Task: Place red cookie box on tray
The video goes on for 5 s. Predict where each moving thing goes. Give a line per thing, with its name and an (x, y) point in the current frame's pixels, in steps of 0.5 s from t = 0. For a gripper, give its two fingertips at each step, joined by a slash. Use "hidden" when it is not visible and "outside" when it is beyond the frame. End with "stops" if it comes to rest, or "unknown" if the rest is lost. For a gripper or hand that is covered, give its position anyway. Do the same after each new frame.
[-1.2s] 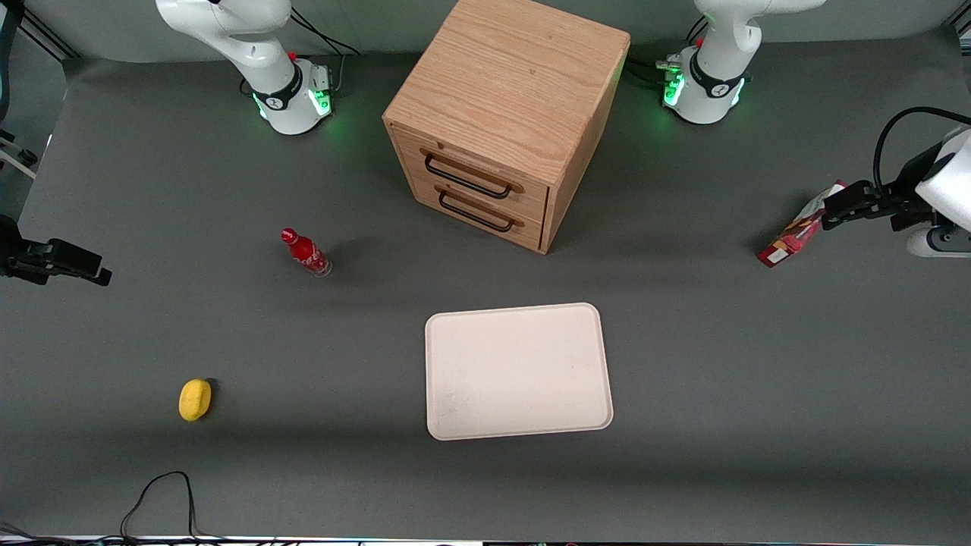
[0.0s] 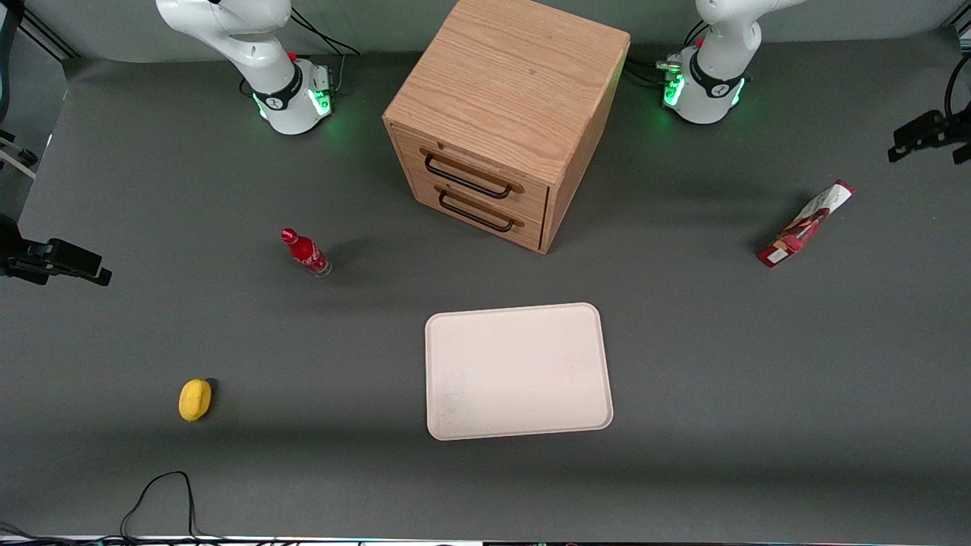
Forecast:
red cookie box: (804, 224) (804, 224) (804, 224) (804, 224) (804, 224) (804, 224) (805, 224) (805, 224) (867, 202) (950, 186) (901, 215)
gripper: (892, 159)/(952, 160) (879, 119)/(935, 128) (882, 110)/(928, 142) (856, 154)/(897, 184) (821, 190)/(857, 218) (808, 198)/(842, 226) (805, 207)/(832, 229) (815, 219)/(817, 220) (854, 208)/(855, 208) outside (965, 212)/(967, 213)

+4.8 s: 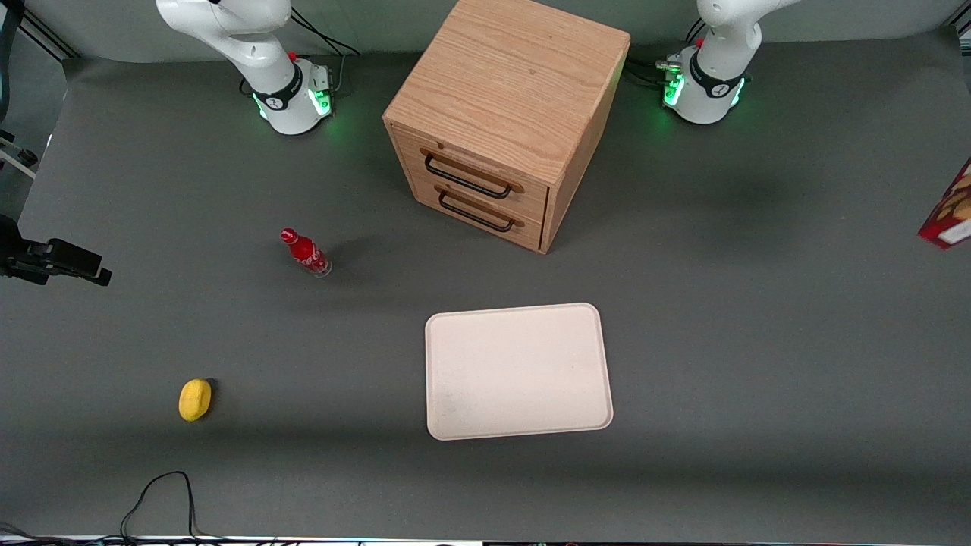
red cookie box: (966, 197) (819, 236) (671, 275) (622, 289) (605, 331) (598, 355) (592, 362) stops
gripper: outside (872, 255)/(873, 256) (673, 268)/(675, 268) (621, 279)/(622, 279) (605, 329)/(606, 329) (598, 352)/(600, 352) (592, 360)/(593, 360) (583, 363)/(607, 363) (600, 329)/(653, 326) (685, 257)/(749, 255) (763, 242)/(828, 240)

